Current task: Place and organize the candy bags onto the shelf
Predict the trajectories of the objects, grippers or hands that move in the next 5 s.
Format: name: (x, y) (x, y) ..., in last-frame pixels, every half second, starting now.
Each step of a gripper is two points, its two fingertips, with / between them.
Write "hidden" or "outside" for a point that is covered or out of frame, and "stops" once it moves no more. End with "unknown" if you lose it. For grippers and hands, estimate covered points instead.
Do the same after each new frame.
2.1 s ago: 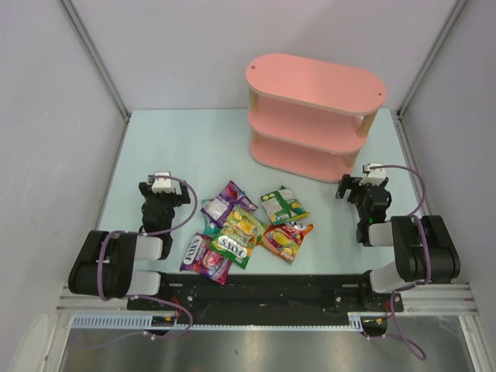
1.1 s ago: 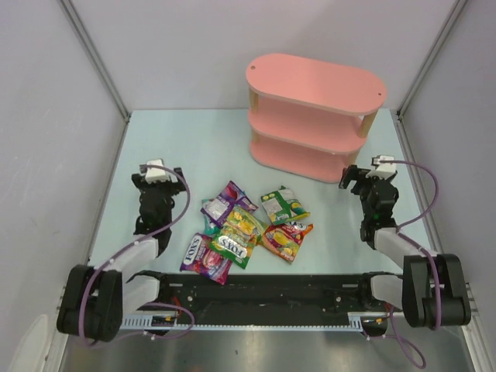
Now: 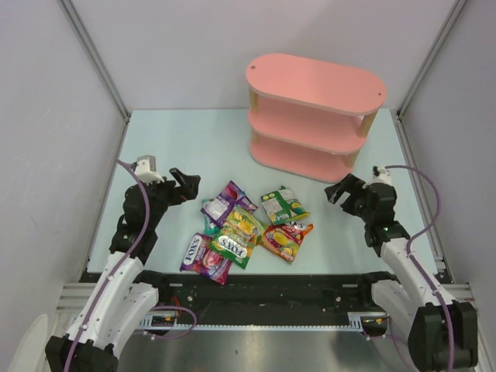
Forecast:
green and yellow candy bag: (284, 206) (284, 206) (283, 206) (282, 205) (281, 203) (290, 196) (303, 196) (287, 210) (273, 211) stops
robot's right gripper: (326, 189)/(346, 199) (307, 201)/(325, 209) (297, 203)/(312, 212) (285, 205)/(297, 215) (282, 207)/(288, 212) (297, 197)/(298, 197) (303, 200)/(304, 200) (284, 216)/(292, 210) (255, 208)/(276, 196) (289, 202)/(307, 206) (278, 209)/(294, 215)

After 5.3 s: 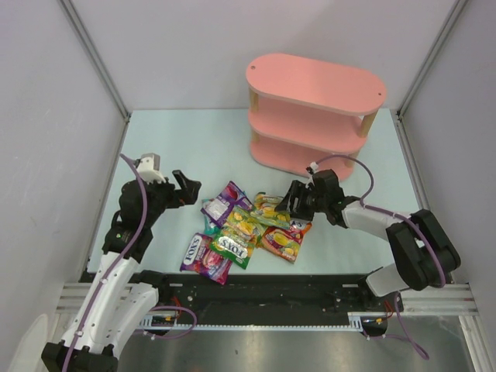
green and yellow candy bag: (272, 212) (267, 211) (264, 228) (271, 252) (272, 265) stops
robot's right gripper: (275, 209)/(288, 214) (280, 211)/(280, 211) (274, 214)/(274, 214) (276, 236)/(292, 232) (286, 234)/(305, 232) (277, 252)/(291, 245) (275, 255)/(290, 245) (281, 243)/(300, 239) (281, 258)/(300, 259) (278, 264)/(295, 267) (276, 275)/(290, 276)

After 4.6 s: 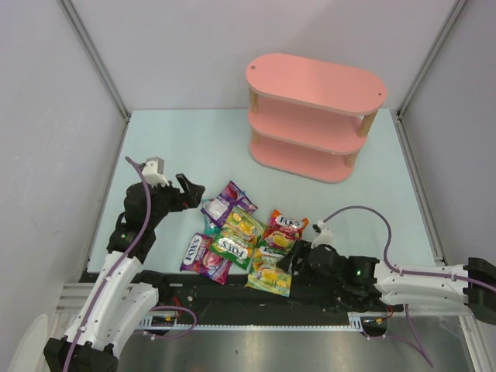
green and yellow candy bag: (272, 267) (272, 267) (271, 258) (264, 254) (261, 254) (263, 251) (267, 231) (267, 176) (276, 90) (279, 54) (293, 59)
robot's right gripper: (277, 264)/(294, 268) (278, 275)/(287, 276) (277, 263)/(277, 263) (273, 259)/(273, 259) (273, 254)/(273, 254) (275, 250)/(275, 250) (278, 231)/(278, 231) (278, 175)/(278, 175) (288, 83)/(288, 83) (291, 53)/(291, 53) (302, 61)/(302, 61)

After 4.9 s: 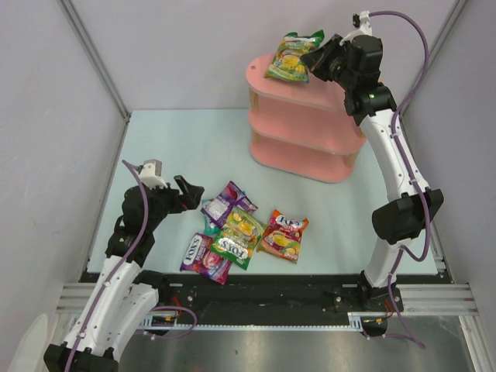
green and yellow candy bag: (294, 57) (291, 66) (293, 68) stops
green and yellow candy bag: (238, 237) (238, 237) (238, 237) (238, 237) (238, 237) (238, 237) (238, 237) (238, 237) (239, 236) (241, 219) (256, 225)
robot's right gripper: (303, 57)/(303, 57) (300, 65)/(300, 65) (303, 63)/(310, 69) (310, 68)/(326, 75) (256, 212)/(268, 197) (248, 228)/(258, 213) (247, 229)/(257, 215) (245, 230)/(256, 216) (248, 228)/(249, 227) (254, 214)/(254, 214) (269, 222)/(282, 224)

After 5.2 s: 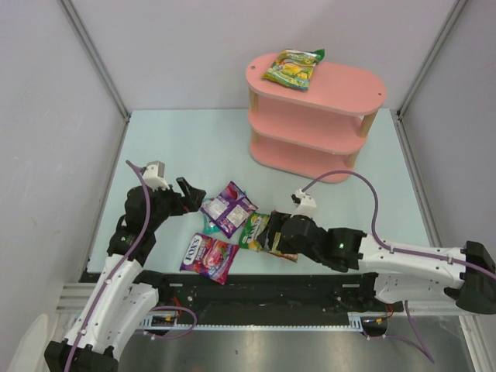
green and yellow candy bag: (265, 233) (265, 233) (264, 233) (263, 233) (262, 233) (258, 237) (250, 253) (246, 263) (246, 263) (245, 264) (252, 255)
robot's right gripper: (259, 237)/(282, 239) (282, 205)/(303, 201) (266, 222)/(279, 211) (268, 229)/(280, 218) (271, 227)/(277, 222) (269, 227)/(269, 227) (244, 254)/(264, 247) (258, 233)/(276, 226) (252, 255)/(264, 245) (247, 263)/(259, 254) (250, 260)/(250, 260)

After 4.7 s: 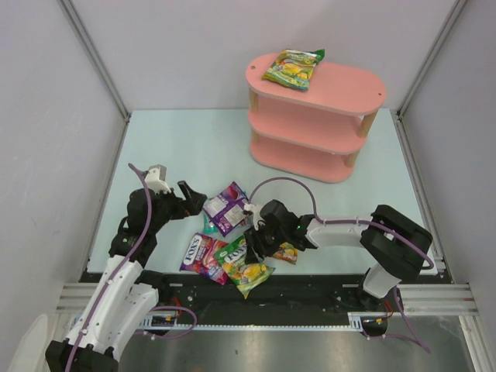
green and yellow candy bag: (244, 265) (257, 249) (271, 233) (295, 189) (334, 99) (351, 68) (343, 70) (339, 72) (336, 74) stops
robot's right gripper: (246, 263)/(255, 256) (258, 257)/(258, 257) (278, 228)/(278, 228) (295, 197)/(295, 197) (361, 88)/(361, 88) (363, 71)/(363, 71) (353, 72)/(353, 72) (347, 68)/(354, 73) (356, 63)/(372, 72) (348, 52)/(348, 52) (335, 70)/(335, 70)

